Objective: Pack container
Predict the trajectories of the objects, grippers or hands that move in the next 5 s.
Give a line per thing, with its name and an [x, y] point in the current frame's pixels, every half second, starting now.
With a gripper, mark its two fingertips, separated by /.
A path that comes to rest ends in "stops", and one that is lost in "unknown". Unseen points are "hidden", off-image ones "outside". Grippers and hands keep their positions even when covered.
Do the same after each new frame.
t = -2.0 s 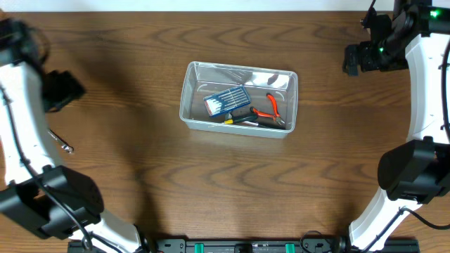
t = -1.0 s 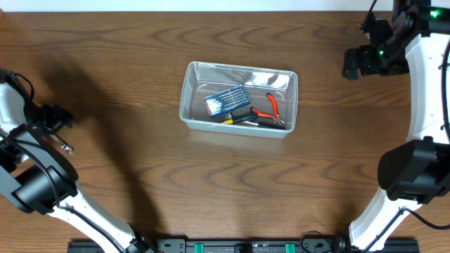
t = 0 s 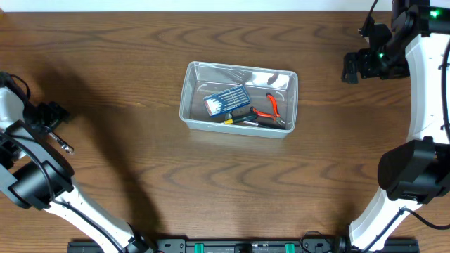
small silver wrench: [54, 134] [54, 134] [54, 134] [54, 134] [54, 134] [54, 134] [55, 135] [56, 135] [60, 137] [101, 97] hidden
robot's left gripper: [42, 147]/[66, 123] [47, 148]/[70, 125] [48, 145]/[72, 123] [48, 145]/[72, 123] [53, 143]/[70, 128] [58, 141]/[67, 133] [59, 141]/[66, 135] [62, 139]/[63, 138] [65, 140]/[65, 139] [112, 89]/[113, 89] [226, 79]/[226, 80]
robot's right gripper: [344, 79]/[380, 75] [344, 79]/[379, 76] [344, 79]/[379, 76] [344, 80]/[379, 76] [344, 81]/[379, 77] [344, 81]/[379, 77] [344, 81]/[379, 77] [344, 81]/[379, 77] [344, 81]/[379, 77] [344, 70]/[380, 67] [340, 66]/[375, 65]

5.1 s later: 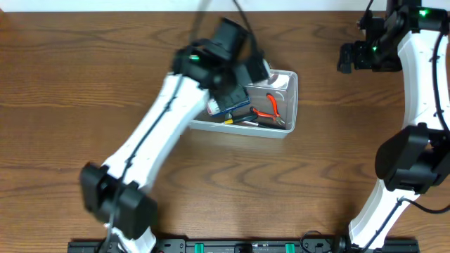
black and yellow screwdriver: [240, 119] [240, 119] [238, 123] [236, 129] stops
robot's left gripper: [236, 89]/[236, 89] [233, 113]/[233, 114] [228, 102]/[235, 126] [153, 58]/[186, 78] [122, 89]/[162, 102] [109, 143]/[154, 153] [115, 158]/[157, 168] stops
robot's right gripper: [339, 68]/[373, 67] [339, 69]/[373, 68] [339, 67]/[373, 67] [327, 50]/[362, 47] [336, 65]/[379, 63] [319, 146]/[361, 141] [324, 170]/[365, 167] [326, 170]/[367, 167] [344, 154]/[386, 158] [322, 145]/[361, 141] [324, 144]/[363, 140]

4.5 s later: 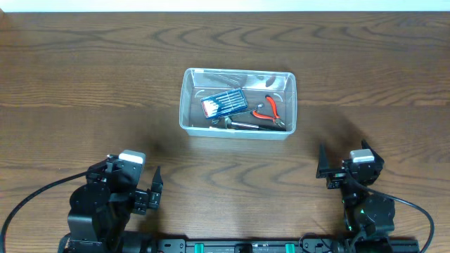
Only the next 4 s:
robot's left gripper: [115, 158]/[157, 168] [115, 158]/[157, 168] [115, 158]/[157, 168] [116, 165]/[159, 176] [121, 133]/[163, 140] [122, 142]/[160, 142] stops

